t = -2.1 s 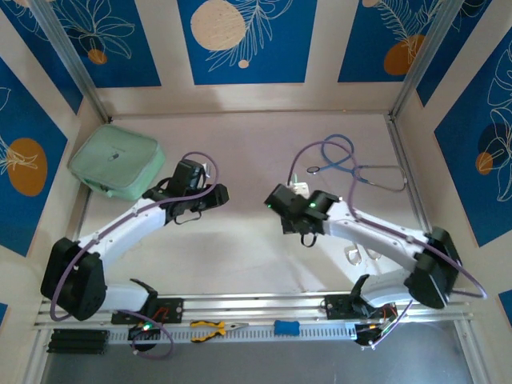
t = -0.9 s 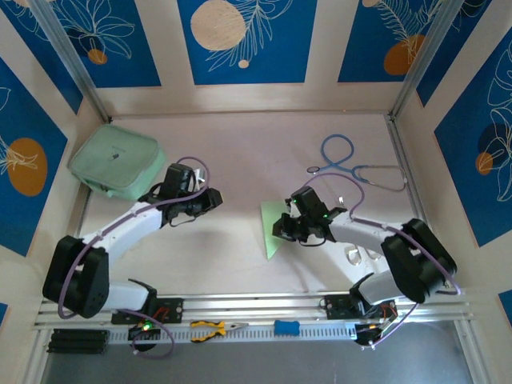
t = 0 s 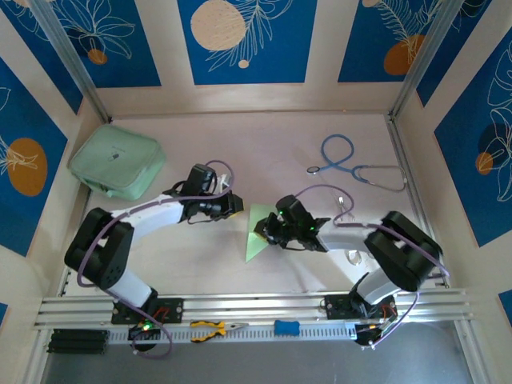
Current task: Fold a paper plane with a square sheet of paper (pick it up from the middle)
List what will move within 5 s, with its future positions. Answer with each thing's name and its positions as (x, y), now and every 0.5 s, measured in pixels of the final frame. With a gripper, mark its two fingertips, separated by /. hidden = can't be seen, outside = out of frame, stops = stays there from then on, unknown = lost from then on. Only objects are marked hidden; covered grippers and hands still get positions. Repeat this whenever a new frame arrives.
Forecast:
robot's left gripper: (243, 211)/(245, 209) (259, 216)/(261, 215) (255, 226)/(257, 225) (255, 225)/(257, 224) (255, 225)/(257, 224) (255, 225)/(256, 224) (253, 221)/(258, 218) (256, 229)/(264, 233) (254, 240)/(263, 250) (251, 239)/(258, 246) (253, 241)/(256, 244)
robot's right gripper: (256, 230)/(259, 232) (281, 228)/(286, 232) (278, 233)/(284, 237) (273, 232)/(279, 237) (269, 220)/(274, 225) (267, 215)/(272, 219) (271, 220)/(272, 220) (278, 220)/(279, 220) stops

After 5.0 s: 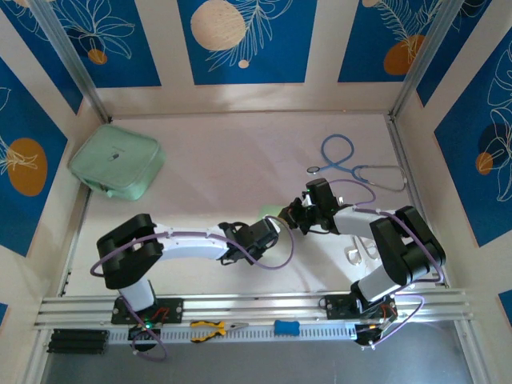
robot's right gripper: (279, 218)/(279, 218) (279, 218)/(279, 218) (280, 219)/(280, 219) (280, 219)/(280, 220) (280, 219)/(280, 220) (280, 219)/(280, 220) (285, 210)/(292, 218) (294, 220)/(301, 227) (288, 223)/(295, 230) (272, 209)/(283, 218) (271, 215)/(276, 220)

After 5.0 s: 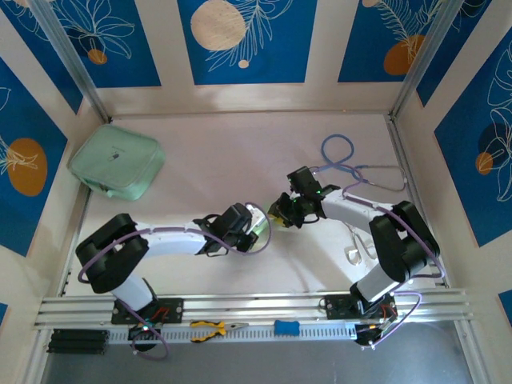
light green folded paper: (262, 222) (263, 222) (264, 222) (264, 223) (266, 223) (268, 224) (270, 226) stops
robot's left gripper: (254, 237)/(254, 237) (252, 235)/(254, 238) (249, 233)/(252, 237) (251, 234)/(251, 235) (256, 238)/(256, 238) (263, 240)/(263, 240) (266, 242)/(267, 243) stops
robot's right gripper: (271, 216)/(276, 220) (272, 217)/(272, 217) (272, 216)/(272, 217) (272, 216)/(272, 216) (280, 213)/(286, 218) (289, 218)/(295, 224) (285, 222)/(289, 225) (279, 224)/(282, 226) stops

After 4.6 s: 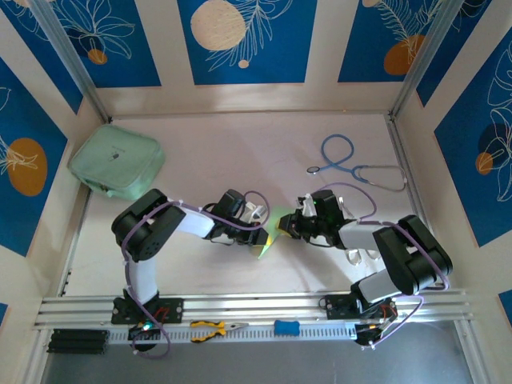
robot's left gripper: (270, 243)/(270, 243) (269, 242)/(269, 242) (266, 240)/(267, 240) (265, 239)/(266, 239) (265, 239)/(265, 239) (261, 238)/(262, 238) (259, 243)/(260, 243) (260, 246)/(261, 245) (258, 248)/(259, 248) (256, 249)/(257, 249) (254, 250)/(255, 250)
robot's right gripper: (277, 225)/(278, 227) (278, 226)/(279, 227) (273, 223)/(274, 225) (271, 223)/(272, 224) (269, 223)/(271, 224) stops

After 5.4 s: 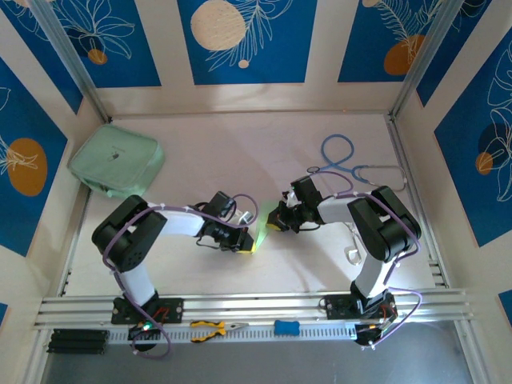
robot's left gripper: (253, 251)/(254, 251) (250, 254)/(252, 254) (264, 232)/(264, 232) (272, 235)/(272, 235) (265, 239)/(265, 239) (256, 245)/(256, 245) (260, 235)/(261, 235) (265, 229)/(265, 229) (263, 234)/(263, 234) (263, 241)/(263, 241) (263, 241)/(263, 241)
robot's right gripper: (267, 224)/(268, 225) (267, 224)/(268, 225) (267, 224)/(268, 225) (267, 224)/(268, 225) (267, 224)/(268, 225) (267, 224)/(268, 225) (267, 224)/(268, 225) (267, 224)/(268, 225) (276, 211)/(278, 212) (270, 228)/(271, 229) (273, 227)/(273, 227)

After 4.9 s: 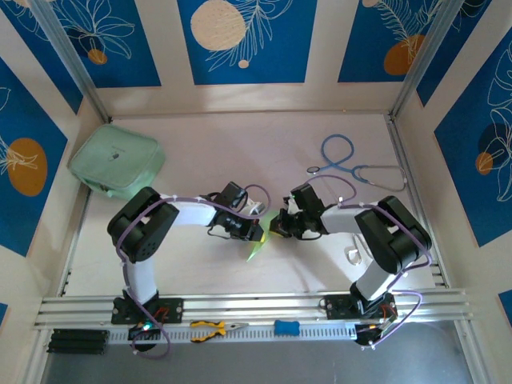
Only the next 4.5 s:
robot's left gripper: (263, 241)/(263, 241) (263, 241)/(263, 241) (263, 242)/(263, 242) (263, 242)/(263, 242) (269, 230)/(269, 230) (277, 238)/(278, 238) (269, 244)/(270, 244) (255, 254)/(255, 254) (241, 259)/(242, 260) (245, 242)/(248, 242)
robot's right gripper: (271, 229)/(272, 230) (282, 218)/(282, 219) (292, 204)/(293, 205) (278, 222)/(279, 223) (279, 222)/(279, 223) (279, 222)/(279, 222) (278, 222)/(279, 222) (278, 222)/(279, 222) (278, 222)/(279, 222) (277, 215)/(280, 216)

